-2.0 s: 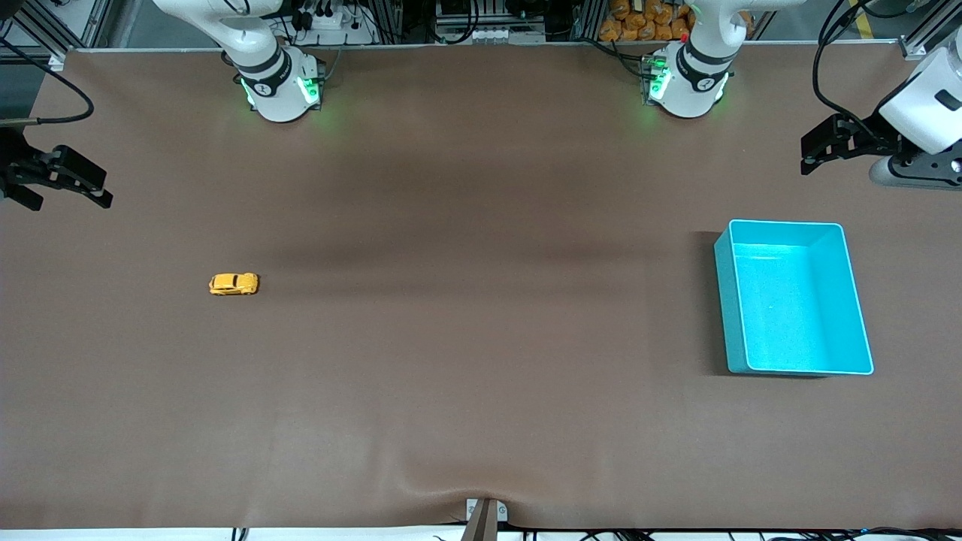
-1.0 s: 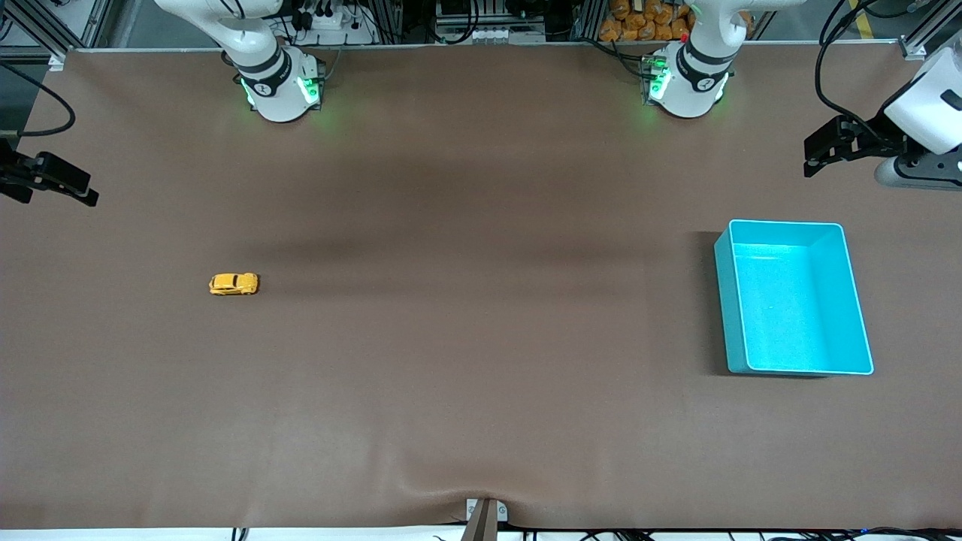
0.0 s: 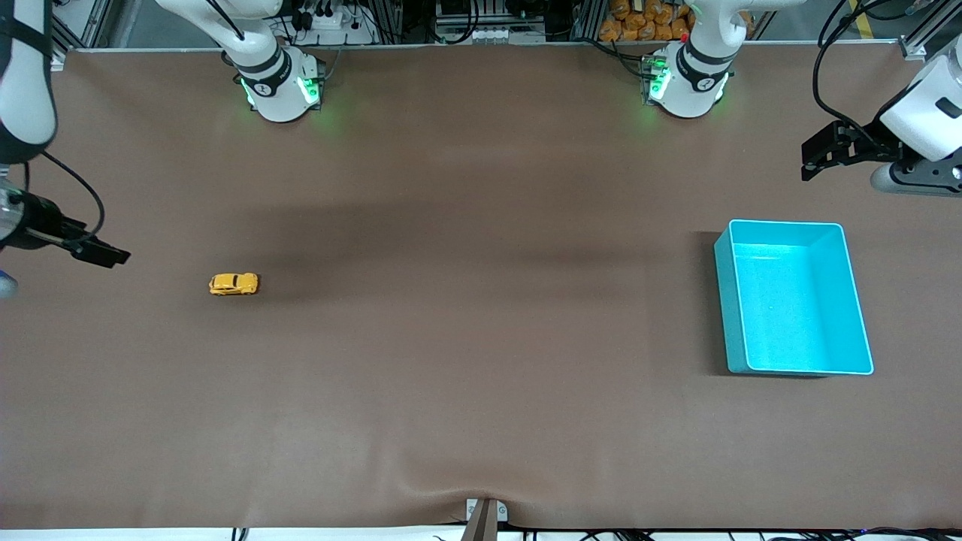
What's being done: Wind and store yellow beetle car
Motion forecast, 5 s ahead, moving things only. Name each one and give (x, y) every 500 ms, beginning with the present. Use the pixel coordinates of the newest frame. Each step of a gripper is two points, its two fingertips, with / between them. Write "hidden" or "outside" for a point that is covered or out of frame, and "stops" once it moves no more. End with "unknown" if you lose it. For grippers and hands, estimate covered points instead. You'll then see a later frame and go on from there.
robot's left gripper: (806, 176)/(873, 181) (802, 184)/(868, 189) (786, 190)/(850, 197) (780, 194)/(845, 202) (780, 195)/(844, 203) (779, 195)/(843, 203) (778, 199)/(842, 207) (776, 206)/(840, 214) stops
robot's right gripper: (85, 230)/(125, 257) (132, 240)/(155, 278) (168, 251)/(176, 293) (193, 261)/(189, 303) (208, 264)/(200, 303) (222, 265)/(214, 304) (232, 266)/(224, 303) (234, 266)/(228, 298) stops

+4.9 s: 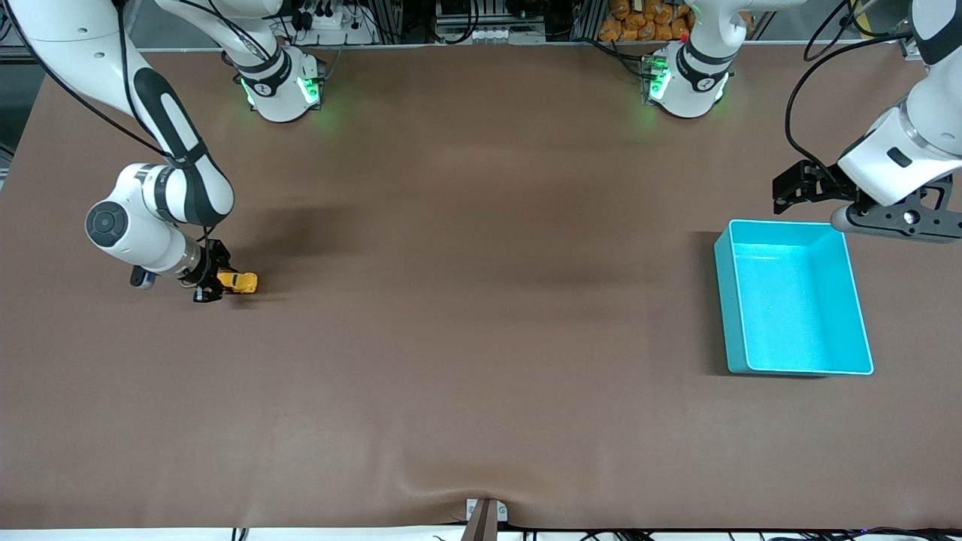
yellow beetle toy car: (234, 283) (224, 281) (211, 281) (194, 281) (181, 280) (178, 280) (262, 286) (373, 292) (502, 295) (568, 294) (586, 293)
robot's left gripper: (779, 209)/(842, 217) (778, 216)/(841, 224) (763, 226)/(825, 235) (756, 226)/(817, 236) (760, 229)/(821, 237) (766, 231)/(827, 237) (767, 232)/(827, 237) (762, 232)/(822, 236) (759, 232)/(819, 236) (752, 237)/(805, 230) (697, 276)/(736, 254)
robot's right gripper: (234, 274)/(231, 290) (224, 273)/(221, 290) (211, 273)/(208, 290) (194, 273)/(190, 290) (177, 273)/(173, 289) (176, 272)/(172, 290) (148, 256)/(143, 296) (120, 255)/(114, 301) (134, 272)/(139, 318) (135, 275)/(157, 317) (136, 264)/(166, 300)

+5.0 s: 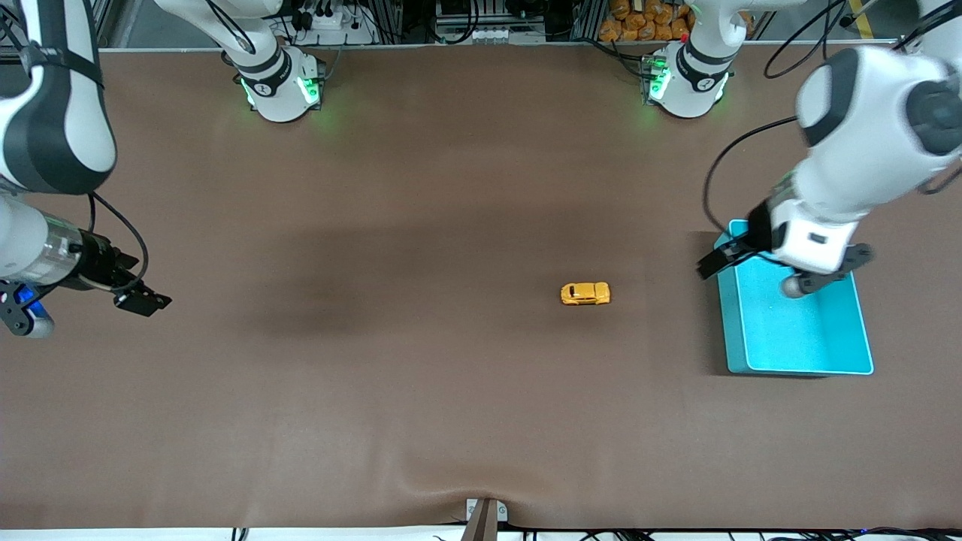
yellow beetle toy car: (586, 293) (586, 293) (586, 293) (586, 293) (586, 293) (585, 294) (592, 297) (655, 303) (718, 309) (794, 306) (788, 306)
robot's left gripper: (701, 275)/(741, 253) (632, 286)/(660, 255) (592, 295)/(605, 257) (581, 302)/(585, 265) (593, 303)/(595, 268) (590, 307)/(593, 274) (588, 306)/(591, 289) (631, 316)/(638, 298) (720, 321)/(735, 306) (799, 313)/(819, 308) (780, 311)/(800, 311)
robot's right gripper: (136, 265)/(166, 301) (159, 254)/(205, 270) (125, 238)/(179, 239) (81, 207)/(136, 204) (73, 205)/(130, 203) (72, 200)/(129, 198) stops

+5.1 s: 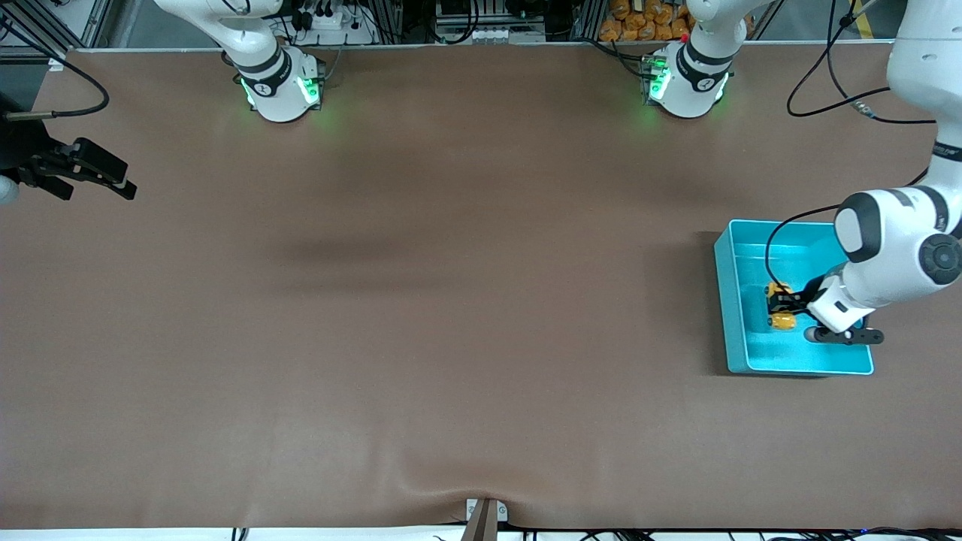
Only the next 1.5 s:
robot's left gripper: (772, 309)/(791, 310) (770, 310)/(806, 312) (798, 297)/(851, 303) (773, 242)/(833, 248)

